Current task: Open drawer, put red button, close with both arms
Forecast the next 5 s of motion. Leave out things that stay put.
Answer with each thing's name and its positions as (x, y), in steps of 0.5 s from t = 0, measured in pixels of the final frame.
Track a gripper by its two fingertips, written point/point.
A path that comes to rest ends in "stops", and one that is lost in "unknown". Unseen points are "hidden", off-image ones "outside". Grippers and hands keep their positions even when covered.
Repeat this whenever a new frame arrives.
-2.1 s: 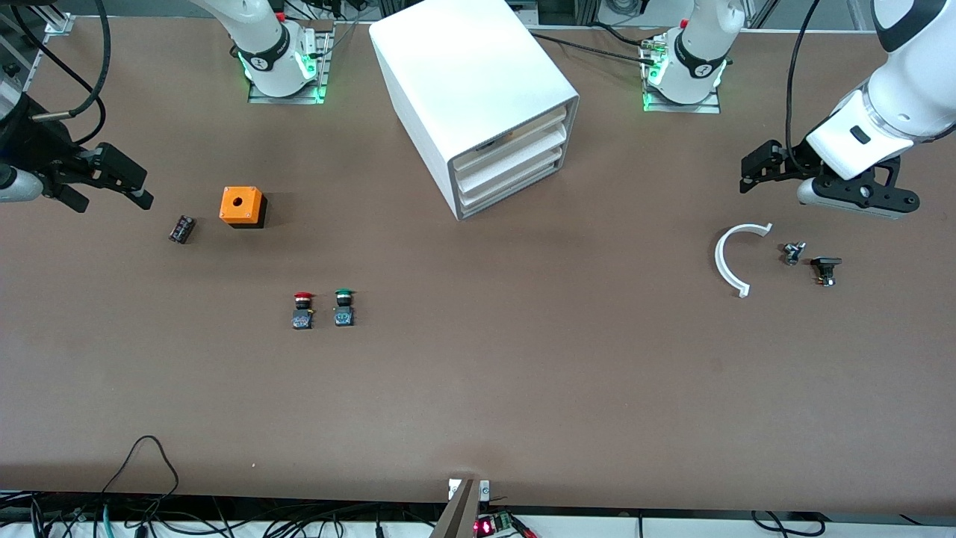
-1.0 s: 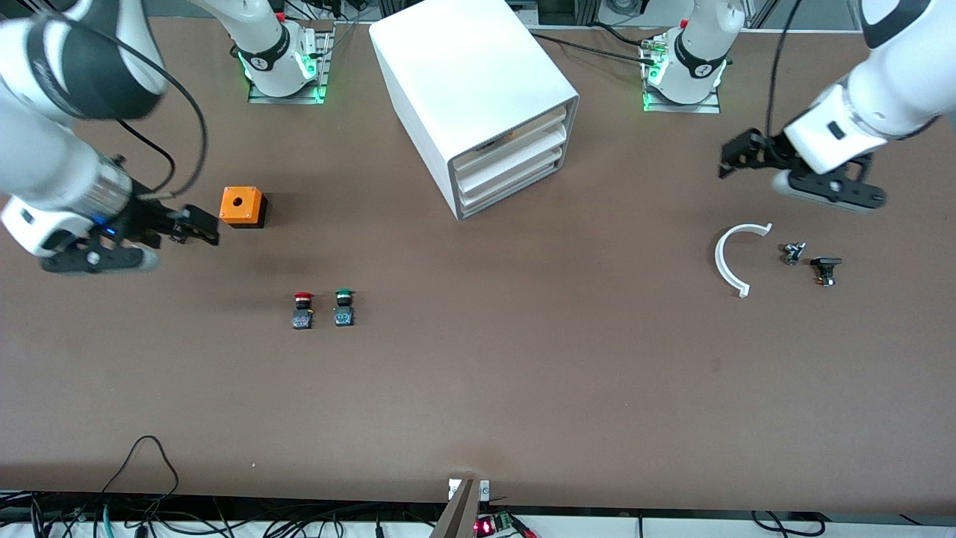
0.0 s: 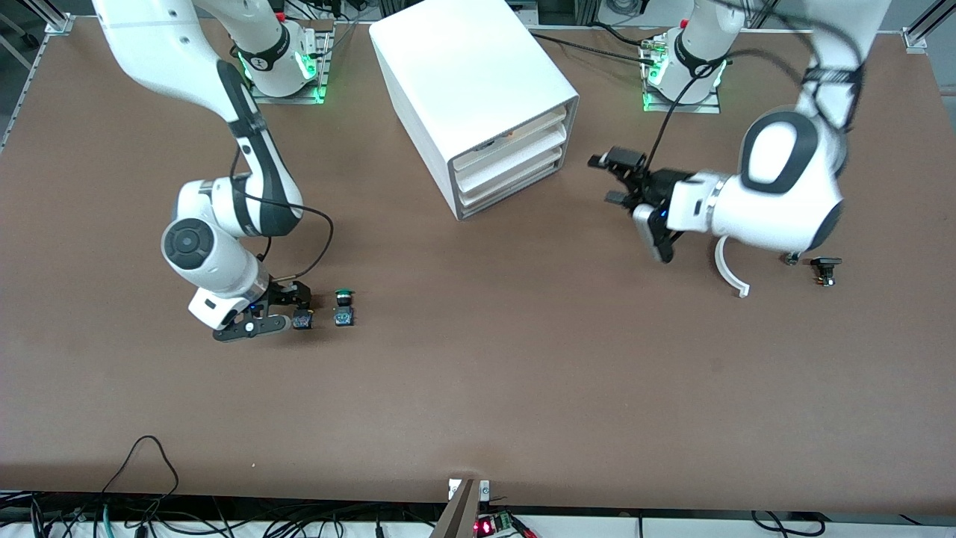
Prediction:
red push button: (303, 311) (303, 311) (303, 311) (303, 311) (303, 311) (302, 307) (320, 294) (384, 272) (458, 239) (517, 219) (539, 230)
white cabinet drawer: (481, 106) (481, 106) (481, 106) (481, 106) (481, 106) (505, 146) (529, 183) (535, 195) stops
robot's left gripper: (589, 162)/(604, 194) (556, 190)/(558, 215) (534, 171)/(535, 187) (523, 152)/(524, 162) (522, 151)/(522, 154) (540, 181)/(541, 184) (569, 220)/(569, 223) (575, 232)/(575, 234) (578, 235)/(579, 242) (591, 225)/(598, 242) (610, 216)/(630, 226)
robot's right gripper: (258, 313)/(300, 305) (283, 315)/(322, 307) (284, 317)/(320, 311) (294, 317)/(312, 314) (295, 319)/(313, 318) (292, 310)/(312, 312) (310, 293)/(330, 301) (377, 268)/(394, 282) (448, 238)/(463, 254) (511, 218)/(524, 233) (533, 230)/(544, 245)

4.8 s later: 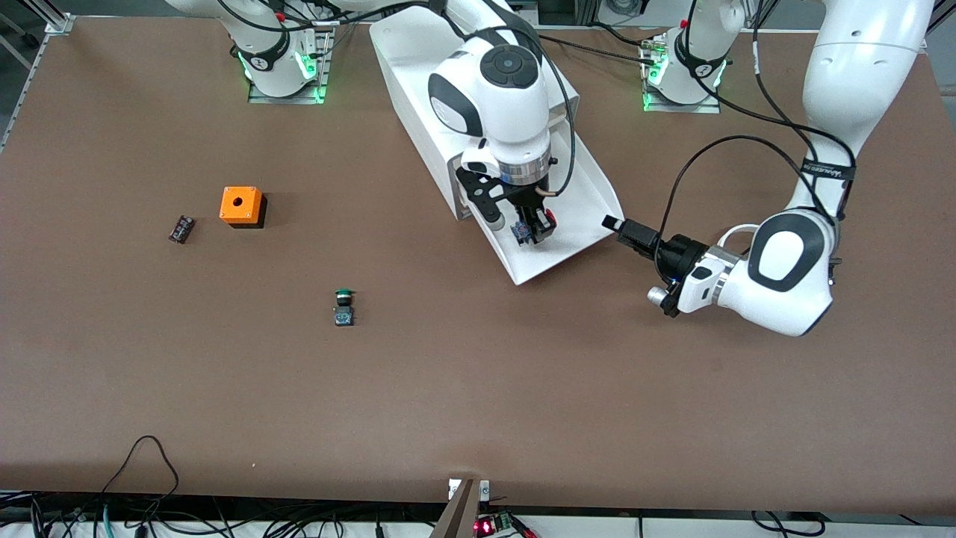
red push button: (533, 226) (545, 235) (546, 238) (547, 241) (548, 244) (548, 243) (546, 241) (538, 228) (517, 194) hidden hidden
white cabinet drawer: (538, 199) (538, 199) (538, 199) (538, 199) (538, 199) (537, 198) (535, 195) (527, 182) (502, 144) (486, 116) (483, 110)
robot's left gripper: (604, 220)/(616, 234) (607, 205)/(638, 215) (624, 190)/(671, 203) (646, 217)/(698, 229) (587, 272)/(634, 268) (567, 286)/(608, 278) (551, 276)/(588, 265) (540, 261)/(576, 250) (513, 221)/(548, 210) (498, 198)/(535, 186) (492, 183)/(530, 171)
robot's right gripper: (526, 225)/(537, 241) (539, 233)/(549, 247) (530, 233)/(551, 262) (497, 238)/(529, 266) (400, 268)/(447, 283) (274, 297)/(323, 298) (194, 290)/(246, 287) (148, 256)/(202, 251) (120, 235)/(177, 230) (102, 214)/(160, 209) (90, 210)/(150, 204)

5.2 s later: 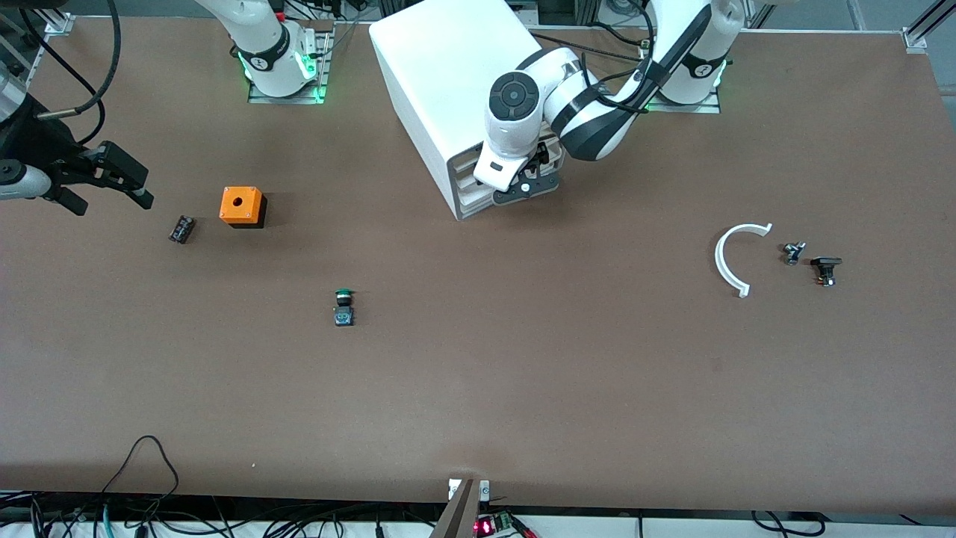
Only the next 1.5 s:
robot's left gripper: (491, 181)/(529, 169) (509, 192)/(551, 185) (600, 236)/(651, 243) (689, 220)/(744, 237)

